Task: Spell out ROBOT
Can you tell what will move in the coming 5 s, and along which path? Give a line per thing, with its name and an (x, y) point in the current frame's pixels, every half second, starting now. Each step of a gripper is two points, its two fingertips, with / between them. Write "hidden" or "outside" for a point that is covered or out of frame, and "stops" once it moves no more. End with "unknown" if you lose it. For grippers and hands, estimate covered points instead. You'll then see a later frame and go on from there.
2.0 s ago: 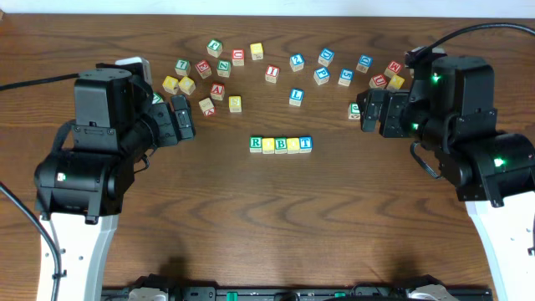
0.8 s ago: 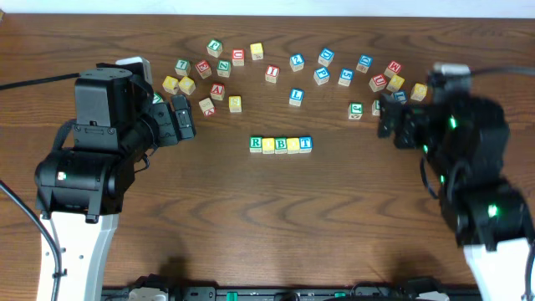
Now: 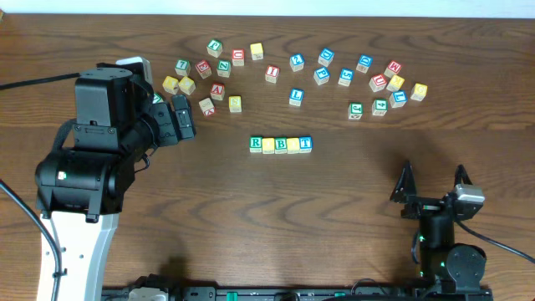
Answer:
robot's left gripper: (135, 112)/(186, 105) (135, 112)/(186, 105) (135, 112)/(186, 105) (135, 112)/(186, 105) (124, 107)/(176, 100) (95, 139)/(145, 127) (116, 166)/(161, 157) (114, 170)/(159, 162) (116, 170)/(161, 162) (114, 172)/(160, 163) (118, 176)/(164, 169)
robot's right gripper: (409, 160)/(457, 165) (398, 166)/(443, 171) stops

